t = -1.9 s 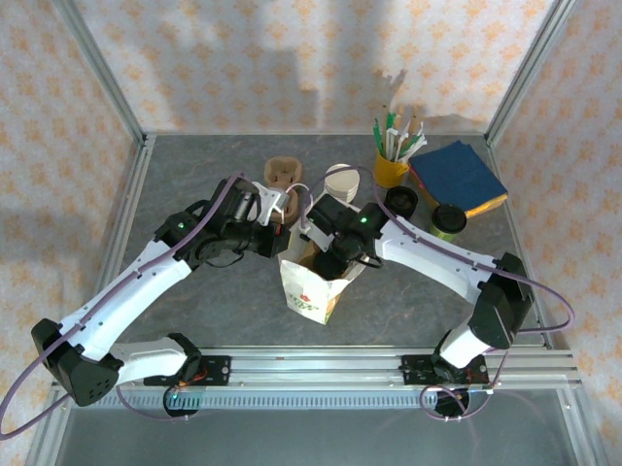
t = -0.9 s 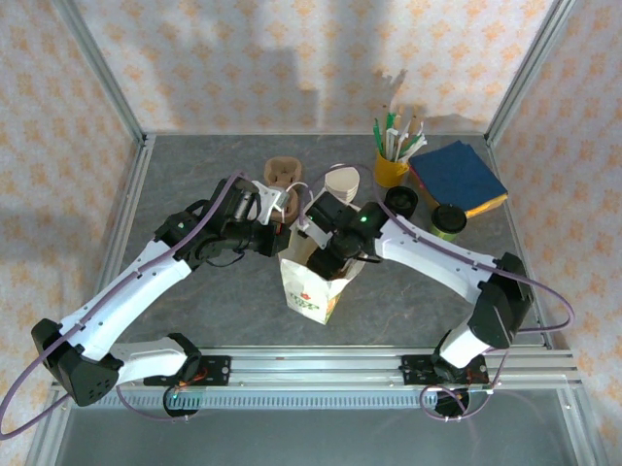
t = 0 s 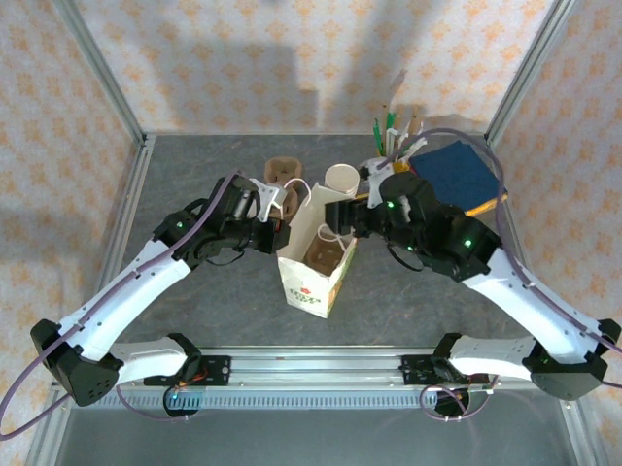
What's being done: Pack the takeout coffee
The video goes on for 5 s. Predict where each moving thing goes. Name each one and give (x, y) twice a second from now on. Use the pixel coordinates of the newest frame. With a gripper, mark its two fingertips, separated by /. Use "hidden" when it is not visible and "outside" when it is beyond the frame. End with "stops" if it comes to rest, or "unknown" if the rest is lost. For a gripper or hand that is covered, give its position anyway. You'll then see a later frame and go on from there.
white paper bag: (317, 252) (314, 249) (318, 255) (323, 260) (328, 269) (310, 264) (316, 248) (324, 242) (316, 243) (332, 242) (336, 243)
brown pulp cup carrier: (322, 262) (318, 260) (321, 258) (324, 257) (327, 258) (308, 258) (319, 254) (328, 252) (324, 253) (329, 255) (331, 256)
robot's left gripper: (289, 234)/(290, 234) (277, 203)/(295, 206) (241, 178)/(263, 177) (230, 171)/(252, 170) (222, 176)/(243, 174) (227, 177)/(247, 176) (228, 178)/(248, 176) (229, 182)/(248, 180) (230, 183)/(247, 182) (232, 184)/(245, 182) (231, 185)/(252, 182)
robot's right gripper: (328, 206)/(356, 199) (360, 199)/(381, 207) (346, 212)/(356, 216) (347, 209)/(347, 209) (345, 219)/(345, 219) (330, 216)/(330, 216) (341, 204)/(342, 204) (348, 199)/(348, 199) (338, 197)/(338, 197) (346, 194)/(350, 196) (367, 178)/(386, 184)

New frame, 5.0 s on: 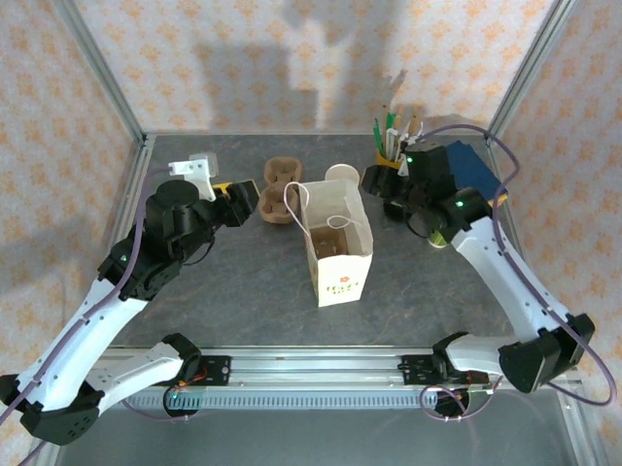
robot's left gripper: (231, 185)/(252, 182) (233, 196)/(268, 191) (210, 188)/(248, 181) (209, 192)/(247, 186) (209, 190)/(247, 186) stops
robot's right gripper: (368, 177)/(388, 183) (447, 185)/(476, 202) (435, 213)/(466, 227) (439, 216)/(470, 230) (440, 210)/(467, 223) (438, 214)/(464, 226) stops

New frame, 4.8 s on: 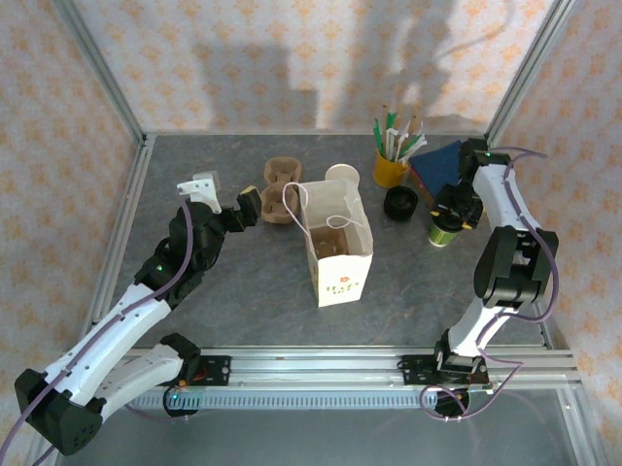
green coffee cup with black lid: (445, 225) (432, 232) (418, 238) (408, 243) (407, 242) (407, 242) (407, 242) (407, 242) (410, 231) (409, 212) (390, 182)
robot's left gripper: (213, 192)/(250, 188) (214, 193)/(251, 188) (214, 193)/(252, 189) (214, 193)/(252, 189) (214, 193)/(252, 189) (215, 193)/(252, 189) (215, 193)/(252, 189) (215, 193)/(252, 189) (224, 199)/(258, 198) (245, 225)/(275, 228) (263, 239)/(290, 244)
robot's right gripper: (439, 215)/(462, 225) (430, 215)/(453, 222) (406, 231)/(430, 236) (397, 235)/(425, 240) (397, 233)/(425, 238) (398, 232)/(424, 238) (398, 233)/(425, 239) (400, 233)/(422, 238) (402, 231)/(424, 236) (408, 210)/(431, 216) (386, 173)/(410, 177)

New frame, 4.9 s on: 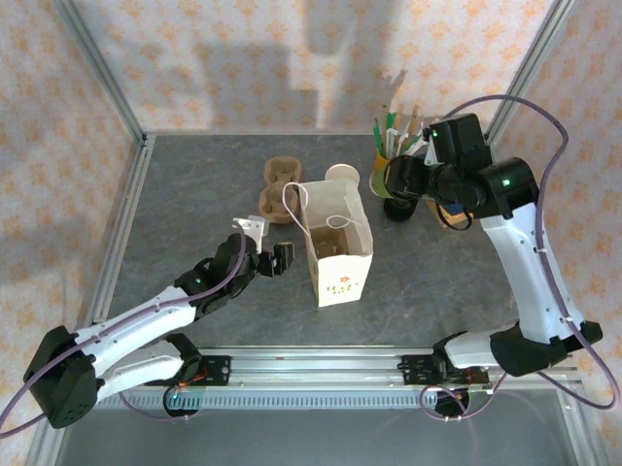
white paper bag: (336, 243) (336, 243) (336, 243) (336, 243) (339, 243) (342, 244) (344, 244) (346, 244) stops
brown pulp cup carrier: (331, 256) (331, 256) (331, 256) (331, 256) (334, 257) (337, 257) (339, 257) (341, 257) stops
green coffee cup with black lid: (395, 178) (372, 199) (348, 220) (337, 235) (337, 243) (340, 248) (342, 251) (345, 253) stops
robot's left gripper: (261, 239)/(288, 244) (270, 244)/(296, 249) (274, 245)/(300, 250) (280, 247)/(307, 254) (284, 250)/(310, 259) (281, 251)/(308, 261) stops
robot's right gripper: (395, 178)/(419, 182) (348, 194)/(372, 194) (339, 226)/(363, 225) (330, 230)/(354, 230) (330, 240)/(354, 239) (333, 250)/(357, 248) (334, 253)/(356, 249) (338, 261)/(360, 257) (338, 261)/(359, 257) (337, 260)/(358, 256) (341, 263)/(362, 260)

